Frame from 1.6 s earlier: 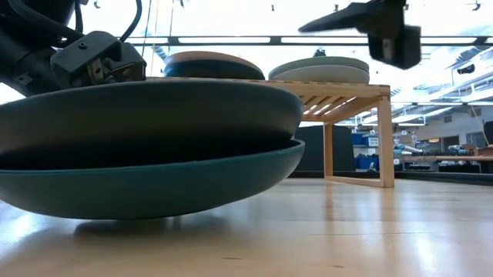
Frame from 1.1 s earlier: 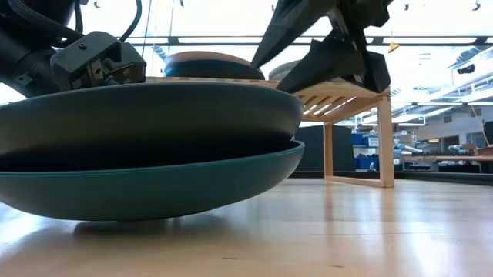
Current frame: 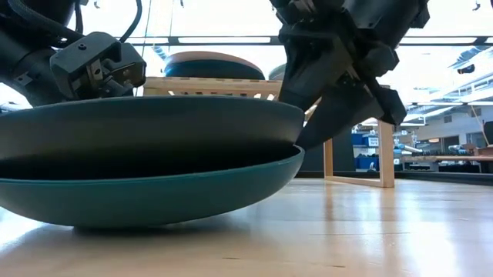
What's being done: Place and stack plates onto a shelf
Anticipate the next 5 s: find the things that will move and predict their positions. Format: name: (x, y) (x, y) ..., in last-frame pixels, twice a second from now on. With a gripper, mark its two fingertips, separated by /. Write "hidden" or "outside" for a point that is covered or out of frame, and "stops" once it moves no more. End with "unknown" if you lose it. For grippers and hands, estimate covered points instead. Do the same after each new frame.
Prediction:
dark gray plate: (142, 145) (147, 149) (152, 154) (155, 160) (156, 166) (139, 148) (122, 129) (114, 104) (143, 57) (171, 9) hidden
teal plate: (141, 182) (143, 184) (145, 186) (146, 189) (146, 193) (143, 195) (140, 198) stops
robot's left gripper: (166, 153)/(166, 151) (166, 153)/(166, 152) (166, 153)/(166, 151) (166, 154)/(167, 149) (161, 158)/(162, 148) (151, 155)/(148, 143) (131, 132)/(124, 119) (96, 86)/(83, 68) (46, 67)/(24, 47) outside outside
robot's right gripper: (278, 135)/(300, 151) (280, 135)/(291, 144) (289, 146)/(291, 148) (288, 146)/(289, 147) (288, 146)/(288, 146) (284, 144)/(285, 144) (256, 128)/(257, 128) (219, 102)/(220, 102) (201, 85)/(202, 85) (164, 23)/(164, 23) outside

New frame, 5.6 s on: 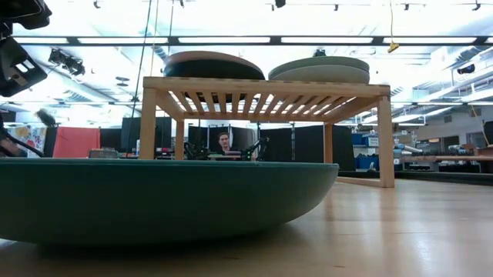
dark gray plate: hidden hidden (207, 50) (213, 54) (214, 61) stops
robot's left gripper: (0, 82)/outside (1, 82)/outside (1, 81)/outside (1, 81)/outside (1, 81)/outside (2, 81)/outside (59, 44)/(43, 20) outside outside (104, 100)/(101, 87) (103, 161)/(103, 154)
robot's right gripper: outside (238, 18)/(238, 18) (237, 52)/(237, 52) (241, 58)/(242, 58) (241, 57)/(243, 59) (239, 55)/(245, 61) (231, 39)/(237, 47) outside outside (337, 49)/(338, 57) (343, 91)/(343, 97)

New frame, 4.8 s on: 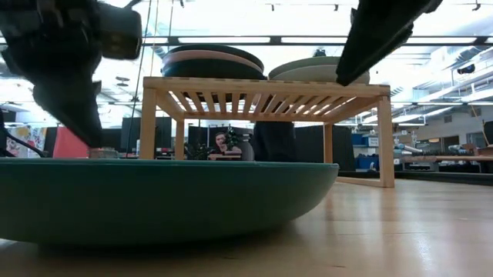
teal plate: (137, 199) (125, 199) (113, 199) (117, 185) (145, 146) (161, 120) (173, 115) (190, 108) (203, 108) (214, 117) (226, 127)
robot's left gripper: (97, 147)/(96, 139) (107, 183)/(109, 180) (105, 190)/(105, 189) (137, 150)/(137, 150) (157, 86)/(157, 86) (168, 73)/(168, 73) (171, 71)/(171, 71) (179, 64)/(179, 64) (179, 65)/(180, 64) (179, 71)/(182, 69) (166, 60)/(166, 55)
robot's right gripper: (344, 78)/(344, 85) (339, 94)/(340, 100) (336, 92)/(338, 99) (317, 72)/(323, 86) (255, 41)/(267, 57) (226, 28)/(238, 42) (242, 50)/(251, 61) (263, 71)/(270, 80) (265, 78)/(265, 78) (263, 78)/(263, 78) (266, 84)/(267, 85)

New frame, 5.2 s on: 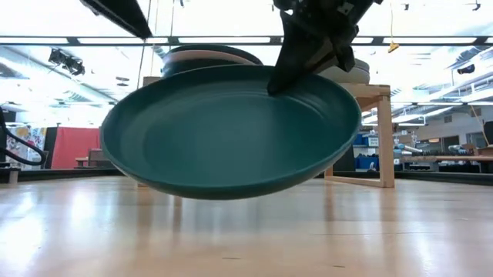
teal plate: (230, 132) (242, 131) hidden hidden (317, 44) (318, 55) (319, 57) (320, 61) (319, 64) stops
robot's left gripper: (145, 36)/(140, 27) outside outside outside outside outside outside outside outside outside outside
robot's right gripper: (274, 93)/(274, 93) (278, 76)/(278, 76) outside (325, 14)/(325, 14) (339, 46)/(340, 46) (335, 52)/(337, 53) (334, 52)/(338, 54) (332, 50)/(340, 56) (334, 53)/(342, 57) (297, 13)/(302, 23) outside

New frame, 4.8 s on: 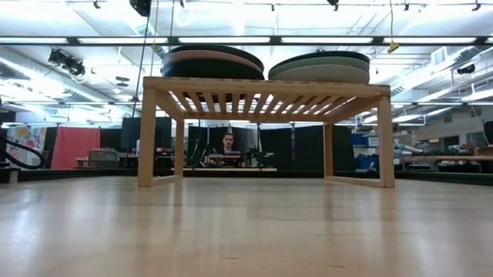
robot's left gripper: outside outside (128, 22)/(121, 17) (122, 42)/(115, 38) (122, 52)/(115, 48) (122, 52)/(115, 48) (122, 52)/(115, 48) (122, 53)/(115, 48) (122, 60)/(115, 57) (130, 68)/(125, 66) (132, 74)/(128, 71)
robot's right gripper: outside outside outside outside/(379, 5) outside/(394, 17) (407, 14)/(396, 30) (400, 40)/(389, 53) (396, 61)/(386, 71) stops

